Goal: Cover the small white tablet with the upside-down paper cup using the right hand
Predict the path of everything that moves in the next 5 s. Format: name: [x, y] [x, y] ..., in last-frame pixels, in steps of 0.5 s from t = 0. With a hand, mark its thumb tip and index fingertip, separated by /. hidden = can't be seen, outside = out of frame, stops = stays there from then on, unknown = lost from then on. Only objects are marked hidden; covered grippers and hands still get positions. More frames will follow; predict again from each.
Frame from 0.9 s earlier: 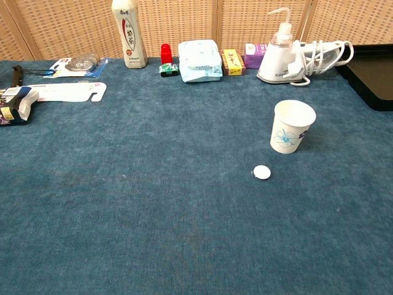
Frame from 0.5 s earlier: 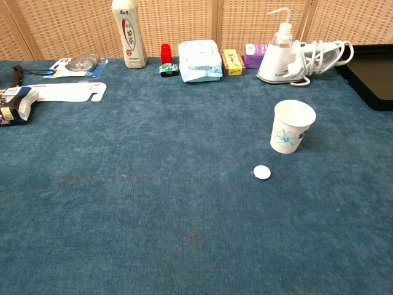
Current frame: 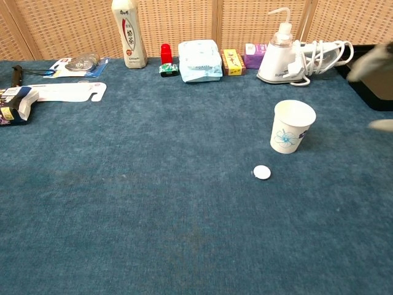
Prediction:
white paper cup with flower print: [292, 126] [292, 126] [292, 126] [292, 126] [295, 127] [299, 127] [286, 125] [288, 131] [295, 136] stops
five-fingered robot hand: [370, 125]/[349, 79] [289, 125]/[272, 89] [262, 126]/[250, 92] [276, 129]/[264, 97] [284, 134]/[275, 110] [285, 134]/[280, 114] [275, 125]/[274, 107] [281, 125]/[278, 108] [291, 125]/[282, 105] [283, 146]/[268, 123] [290, 148]/[274, 126]

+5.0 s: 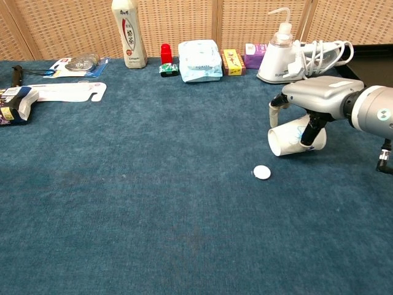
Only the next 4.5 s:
white paper cup with flower print: [297, 136] [296, 132] [287, 133] [265, 145] [258, 152] [263, 151] [274, 159] [278, 161] stops
five-fingered robot hand: [290, 148]/[274, 127] [284, 141]/[274, 119] [274, 134]/[269, 113] [256, 139]/[254, 118] [249, 144]/[248, 124] [258, 145]/[253, 124] [274, 130]/[265, 104] [294, 104]/[285, 78] [325, 97]/[325, 77] outside

